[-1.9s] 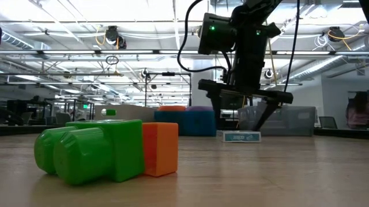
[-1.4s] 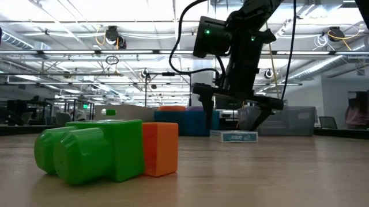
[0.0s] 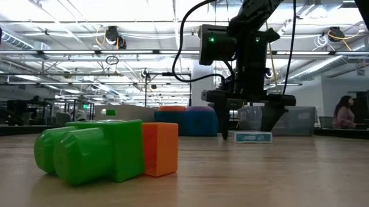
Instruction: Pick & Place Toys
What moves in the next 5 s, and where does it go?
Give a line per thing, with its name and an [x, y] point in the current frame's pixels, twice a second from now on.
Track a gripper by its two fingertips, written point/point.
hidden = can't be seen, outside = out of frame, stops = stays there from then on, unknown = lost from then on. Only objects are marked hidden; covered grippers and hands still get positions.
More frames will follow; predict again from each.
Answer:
teal and white gum box: [250, 137] [255, 137] [255, 112] [257, 85] [265, 78] [268, 88] [265, 90] [263, 97] [264, 103] [264, 110] hidden
robot's right gripper: [227, 132]/[262, 133] [236, 134]/[266, 133] [243, 125]/[270, 124] [236, 80]/[259, 86] [251, 74]/[271, 79] [255, 90]/[269, 91] [260, 90]/[257, 89] [257, 97]/[251, 96] [259, 104]/[254, 103] [260, 111]/[254, 110] [260, 111]/[254, 110]

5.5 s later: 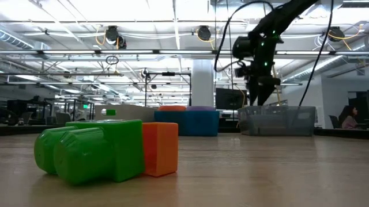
green toy block: [92, 151] [92, 151] [92, 151] [92, 151] [92, 151] [92, 151] [89, 151] [85, 151] [80, 151] [79, 151] [94, 150]
orange toy block: [144, 148] [144, 148] [144, 148] [144, 148] [144, 148] [144, 148] [154, 148] [167, 148] [179, 148] stops
robot's left gripper: outside outside outside outside [55, 55]/[13, 30] [123, 76]/[98, 51] [122, 80]/[87, 51] [114, 117]/[62, 97] [90, 130]/[16, 114] [90, 163]/[17, 168] [106, 157]/[64, 162]
robot's right gripper: [260, 109]/[254, 106] [232, 68]/[233, 74] [212, 17]/[205, 35] outside/[212, 21] outside/[223, 11] stops

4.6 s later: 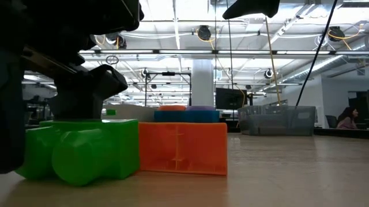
green toy block: [78, 151] [98, 150] [105, 144] [113, 73] [131, 35] [135, 63] [123, 81] [121, 93] [119, 105] [118, 109] hidden
robot's left gripper: [91, 164]/[19, 169] [106, 156]/[68, 161] [106, 156]/[72, 159] [119, 98]/[93, 82] [126, 47]/[121, 34] [133, 64]/[140, 60] [117, 81]/[127, 80] [117, 97]/[127, 98] [114, 104]/[126, 106] [114, 103]/[128, 104] [125, 69]/[137, 60]
robot's right gripper: outside/[222, 11] outside/[222, 11] outside/[222, 12] outside/[223, 12] outside/[221, 13] outside/[220, 14] outside/[219, 16] outside/[217, 21] stops

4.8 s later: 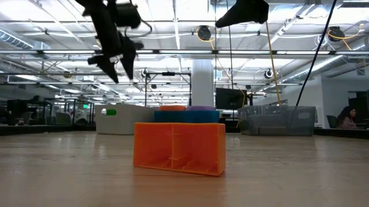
orange toy block: [180, 148] [180, 148] [180, 148] [180, 148] [180, 148] [182, 144] [182, 131] [182, 119] [182, 97] [185, 61] [187, 26]
robot's left gripper: [117, 88]/[131, 86] [143, 9]/outside outside outside outside outside outside outside outside outside [169, 6]/outside
robot's right gripper: outside/[216, 21] outside/[205, 10] outside/[176, 48] [147, 45]/[172, 80] [147, 63]/[173, 93] [148, 95]/[175, 110] [167, 124]/[191, 132] [171, 126]/[186, 131] [162, 83]/[171, 91] [164, 17]/[171, 28] outside/[188, 8]

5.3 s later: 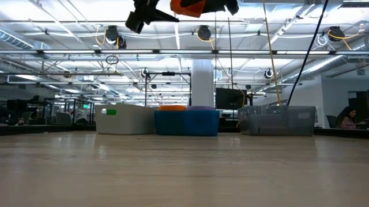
orange toy block: [188, 4] [188, 6] [188, 5] [184, 10] [158, 40] [136, 69] [139, 87] [142, 96] [145, 102] [147, 104] [148, 105]
robot's left gripper: [177, 20]/outside [185, 20]/outside [187, 15]/[192, 3] [189, 15]/[193, 2] [178, 32]/[183, 20] [136, 70]/[143, 65] [139, 89]/[146, 86] [143, 103]/[151, 102] [143, 103]/[153, 101] [146, 103]/[159, 97] [142, 59]/[153, 48]
robot's right gripper: [183, 3]/[189, 10] [184, 6]/[190, 12] [182, 5]/[189, 13] outside/[195, 7] [206, 6]/[213, 17] [208, 12]/[217, 24] [216, 47]/[224, 58] [219, 52]/[226, 62] [219, 53]/[226, 62] [219, 53]/[226, 62] [217, 46]/[225, 57]

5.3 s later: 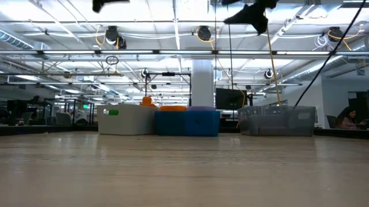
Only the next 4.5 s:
robot's left gripper: [134, 13]/outside outside outside outside outside [99, 6]/[99, 5] [97, 14]/[97, 14] [93, 28]/[93, 28] [95, 32]/[94, 31] [97, 44]/[96, 43]
robot's right gripper: [220, 10]/[224, 27] outside outside [271, 10]/[271, 10] [278, 26]/[278, 26] [280, 41]/[280, 41] [280, 46]/[280, 46] stops

